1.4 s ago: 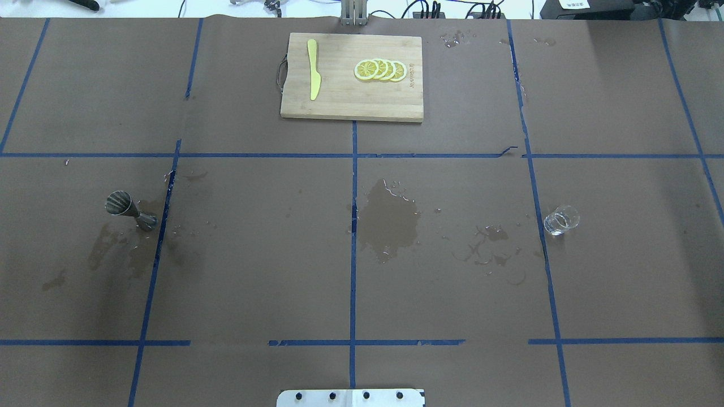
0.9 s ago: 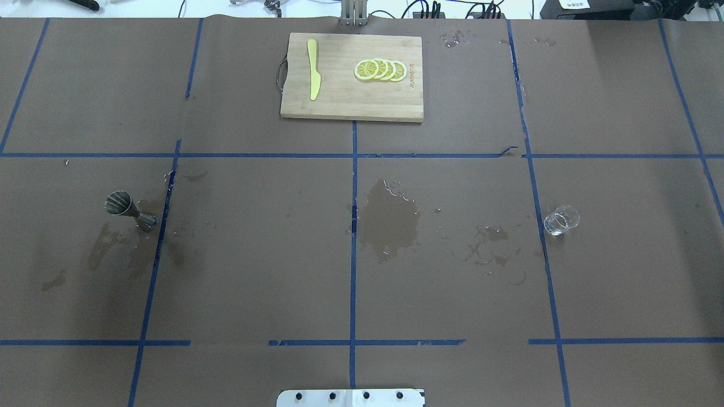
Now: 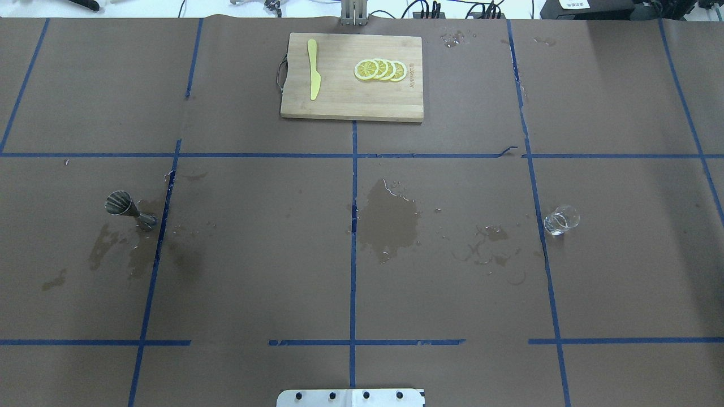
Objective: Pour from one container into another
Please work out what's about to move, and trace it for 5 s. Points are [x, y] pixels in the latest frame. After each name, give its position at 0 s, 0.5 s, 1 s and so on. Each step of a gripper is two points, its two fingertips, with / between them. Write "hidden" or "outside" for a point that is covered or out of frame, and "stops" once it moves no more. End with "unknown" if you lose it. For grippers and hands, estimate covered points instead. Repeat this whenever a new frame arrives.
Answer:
steel jigger: [130, 210] [130, 210] [130, 210] [130, 210] [130, 210] [130, 210] [130, 210] [130, 210] [130, 210] [132, 201] [140, 185]
robot's left gripper: outside outside/[0, 141] [43, 211]/[91, 203] [89, 251]/[135, 240] [105, 230]/[150, 220] [108, 222]/[153, 214] [123, 220]/[163, 212] [124, 214]/[154, 208] [122, 209]/[149, 204] [135, 199]/[146, 197] [144, 182]/[155, 180]

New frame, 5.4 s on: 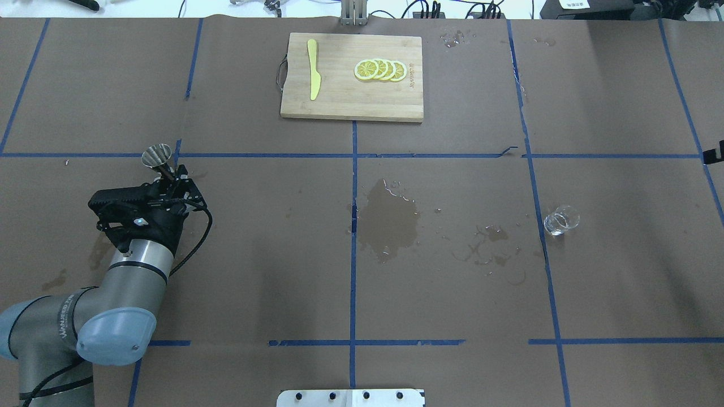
steel jigger: [166, 168] [182, 159] [195, 153] [196, 155] [196, 155] [196, 156] [196, 156] [196, 156] [196, 157] stops
robot's left gripper: [174, 167]/[185, 166] [195, 148]/[207, 149] [202, 152]/[213, 153] [204, 154]/[215, 156] [204, 155]/[214, 157] [203, 155]/[214, 158] [203, 156]/[213, 159] [203, 156]/[214, 159] [203, 157]/[213, 159] [203, 157]/[214, 159] [214, 159]/[225, 162]
robot's right gripper: [703, 161]/outside [640, 181]/[683, 182] [576, 203]/[620, 205] [554, 217]/[598, 216] [556, 223]/[600, 221] [548, 225]/[590, 222] [539, 224]/[580, 221] [536, 225]/[577, 221] [539, 224]/[575, 221] [545, 218]/[567, 216] [542, 203]/[565, 198]

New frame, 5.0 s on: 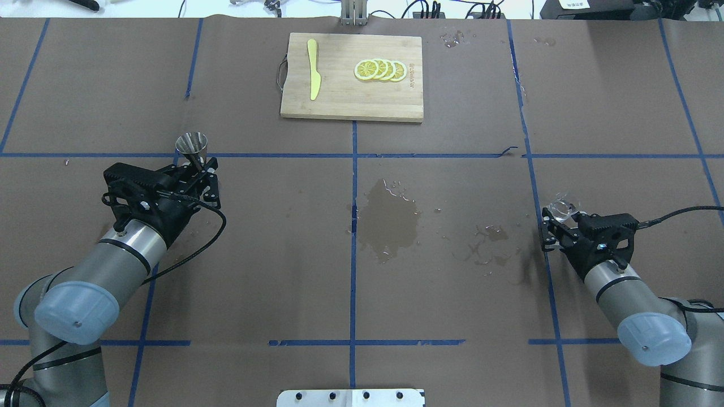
steel jigger: [199, 157] [263, 167] [302, 177] [324, 191] [342, 197] [354, 195] [362, 193] [369, 192] stops
small clear glass cup: [563, 208] [532, 178] [504, 163] [463, 157] [423, 167] [402, 177] [400, 173] [397, 168] [392, 160] [387, 152] [385, 151]
robot's left gripper: [213, 159]/[224, 162] [271, 167]/[281, 172] [325, 190]/[333, 196] [336, 201]/[343, 208] [347, 203]/[354, 210] [363, 199]/[370, 206] [371, 197]/[378, 205] stops
robot's right gripper: [542, 204]/[565, 199] [520, 179]/[543, 168] [472, 169]/[492, 153] [449, 168]/[470, 149] [423, 170]/[441, 147] [408, 175]/[424, 152] [402, 177]/[418, 154] [400, 172]/[414, 147] [397, 164]/[408, 138] [391, 160]/[400, 133] [395, 162]/[403, 136]

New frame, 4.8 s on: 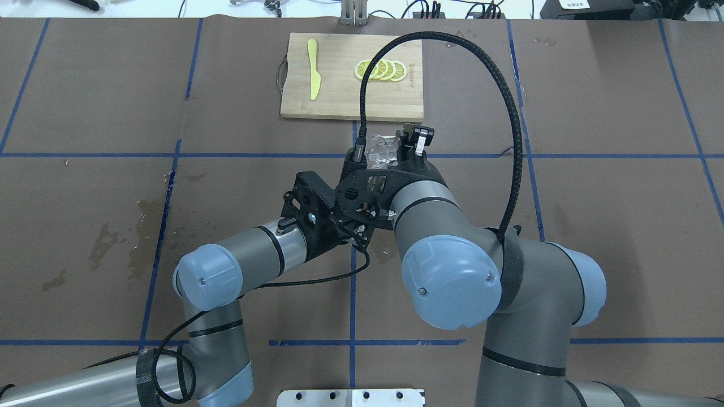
steel jigger: [370, 192] [370, 192] [370, 191] [370, 191] [370, 191] [370, 191] [370, 191] [370, 190] [369, 189] [367, 187] [348, 176]
small clear glass cup: [385, 150] [385, 151] [385, 153] [385, 149] [385, 145] [384, 144] [383, 146] [383, 144] [385, 141] [392, 135] [433, 121]
robot's left gripper: [376, 198]/[383, 206] [375, 198]/[382, 205] [375, 197]/[382, 205] [375, 197]/[382, 205] [375, 197]/[382, 205] [375, 197]/[382, 205] [375, 197]/[382, 205] [374, 196]/[382, 203] [374, 195]/[382, 203] [372, 194]/[379, 201] [362, 183]/[370, 190]
robot's right gripper: [394, 162]/[402, 135] [396, 163]/[403, 136] [398, 161]/[402, 134] [399, 156]/[402, 129] [401, 152]/[403, 125] [401, 148]/[402, 121] [402, 148]/[400, 121] [398, 147]/[396, 120] [393, 146]/[397, 118] [398, 145]/[411, 119] [437, 135]/[459, 112]

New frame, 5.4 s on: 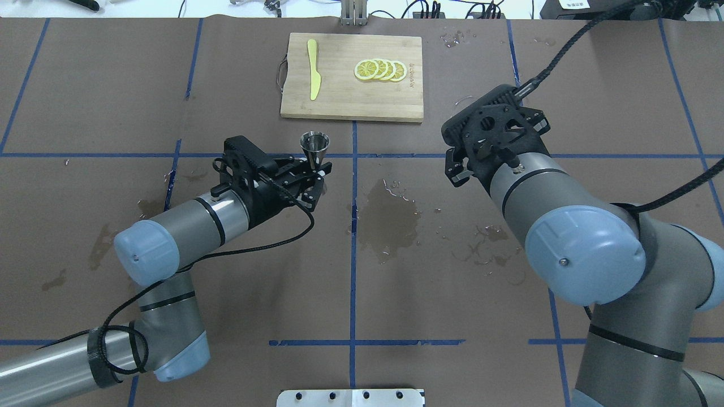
steel jigger: [316, 156] [239, 136] [158, 125] [82, 126] [71, 153] [92, 180] [121, 204] [126, 209] [126, 210] [128, 212] [130, 214]
small clear glass cup: [469, 116] [527, 145] [576, 163] [592, 173] [598, 176] [601, 175] stops
robot's left gripper: [324, 159]/[332, 165] [245, 135]/[254, 140] [164, 122]/[174, 125] [88, 121]/[99, 121] [79, 147]/[89, 146] [93, 174]/[104, 174] [132, 197]/[142, 197] [135, 200]/[145, 200] [132, 200]/[142, 200] stops
robot's right gripper: [463, 135]/[490, 117] [518, 163]/[545, 152] [555, 174]/[582, 171] [569, 180]/[593, 179] [574, 183]/[596, 181] [575, 179]/[598, 178] [580, 176]/[603, 176] stops

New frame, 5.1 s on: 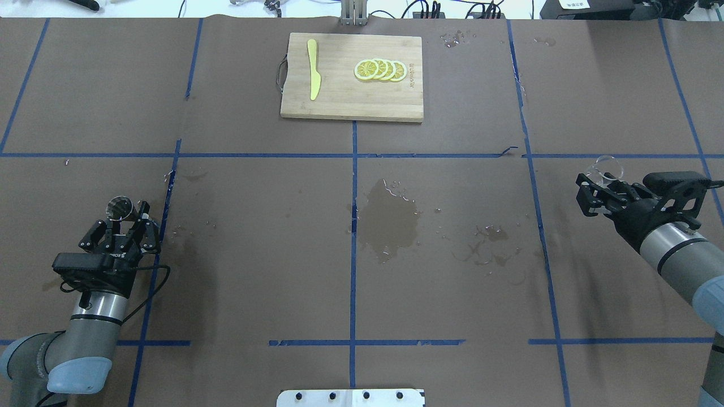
small clear glass cup: [604, 173] [604, 173] [604, 173] [604, 174] [601, 183] [594, 195] [578, 209] [561, 219] [554, 222] stops
robot's left gripper: [128, 201]/[147, 202] [119, 204]/[155, 206] [98, 208]/[144, 212] [115, 215]/[158, 221] [112, 227]/[153, 236] [88, 240]/[129, 252] [82, 249]/[123, 263] [79, 250]/[120, 264] stops
robot's right gripper: [580, 177]/[603, 176] [580, 177]/[603, 176] [580, 177]/[603, 176] [581, 177]/[604, 176] [578, 184]/[601, 183] [572, 196]/[595, 195] [558, 209]/[581, 208] [547, 218]/[569, 216] [538, 219]/[560, 217] [534, 221]/[570, 219] [535, 223]/[575, 221]

